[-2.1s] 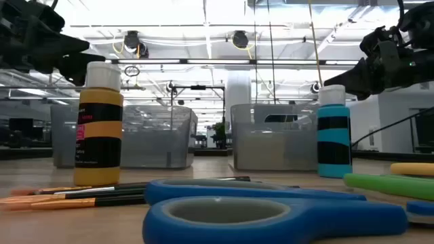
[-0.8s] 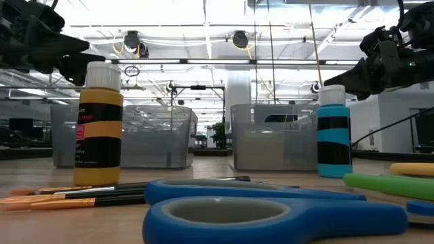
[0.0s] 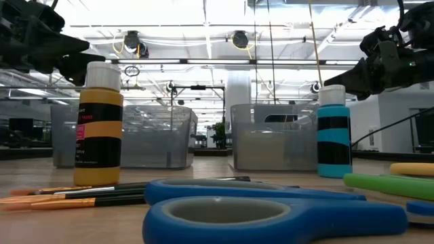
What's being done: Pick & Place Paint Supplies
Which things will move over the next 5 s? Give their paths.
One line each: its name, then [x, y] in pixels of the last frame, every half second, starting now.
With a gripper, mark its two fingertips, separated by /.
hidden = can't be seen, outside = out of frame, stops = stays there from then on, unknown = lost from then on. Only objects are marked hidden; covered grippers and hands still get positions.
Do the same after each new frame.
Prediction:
robot's right gripper: [323, 99]/[323, 99] [323, 99]/[323, 99] [323, 99]/[323, 99] [323, 99]/[323, 99] [323, 99]/[323, 99] [323, 99]/[323, 99] [323, 99]/[323, 99] [321, 85]/[321, 86] [338, 25]/[337, 25] outside outside

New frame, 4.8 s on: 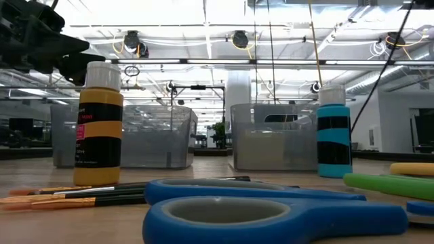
yellow scissors: [418, 170] [418, 170] [419, 171] [423, 172] [427, 174] [427, 174] [427, 174] [422, 171] [407, 173] [399, 175] [396, 177]
green scissors: [401, 186] [401, 186] [401, 186] [401, 188] [400, 189] [400, 189] [400, 189] [400, 189] [404, 194] [406, 197] [407, 197]
blue scissors: [281, 212] [281, 212] [282, 212] [282, 212] [282, 212] [282, 211] [282, 211] [282, 211] [286, 210] [291, 208] [295, 207]
robot's right gripper: outside outside outside outside/[374, 133] outside/[414, 178] outside/[412, 121] outside outside outside outside outside

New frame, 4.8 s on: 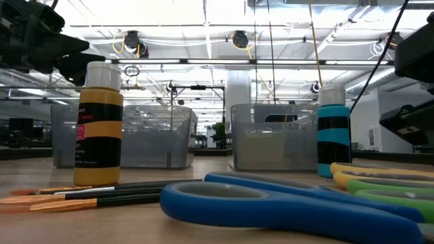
yellow scissors: [397, 176] [395, 178] [390, 179] [387, 181] [395, 178] [405, 136] [414, 59] [387, 6] [295, 15] [252, 52] [255, 89]
robot's right gripper: outside outside/[398, 190] outside/[407, 224] outside/[423, 236] [433, 203]/[407, 195] outside/[423, 140] outside outside outside/[256, 8] [241, 56]/[243, 62] [255, 88]/[260, 92]

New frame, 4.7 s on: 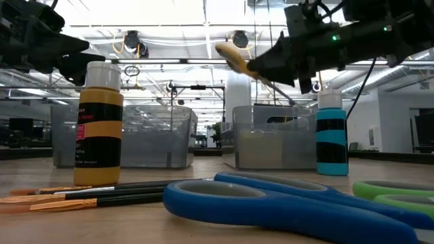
yellow scissors: [250, 72] [259, 101] [267, 129] [275, 152] stops
green scissors: [411, 199] [411, 199] [411, 199] [411, 199] [411, 199] [411, 199] [411, 199] [411, 199] [417, 178] [409, 143] [397, 55]
robot's right gripper: [244, 71]/[248, 76] [258, 88]/[263, 93] [260, 94]/[267, 101] [257, 87]/[265, 96] outside outside outside outside outside outside outside

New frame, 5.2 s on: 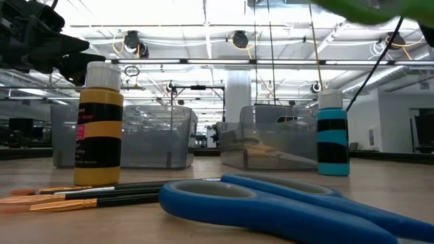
green scissors: [393, 5] [333, 55] [273, 104] [252, 139] stops
robot's right gripper: outside outside [236, 43]/[236, 43] [254, 88]/[254, 88] [252, 80]/[253, 85] [243, 118]/[249, 117] [239, 123]/[243, 122] [249, 73]/[247, 79] [341, 54]/[319, 62] [326, 96]/[309, 98] [324, 89]/[306, 91]

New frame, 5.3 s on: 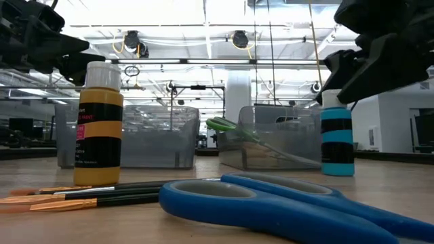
blue paint bottle: [337, 134] [332, 126] [304, 91] [260, 61] [241, 100] [237, 124] [235, 133] hidden hidden hidden hidden
robot's right gripper: [332, 102]/[314, 103] [333, 103]/[323, 104] [304, 28]/[297, 38] [260, 42]/[260, 48] [236, 92]/[238, 95] [237, 110]/[239, 110] [229, 122]/[231, 122] [228, 123]/[232, 124] [239, 84]/[243, 88] outside/[298, 3] [426, 28]/[330, 63]

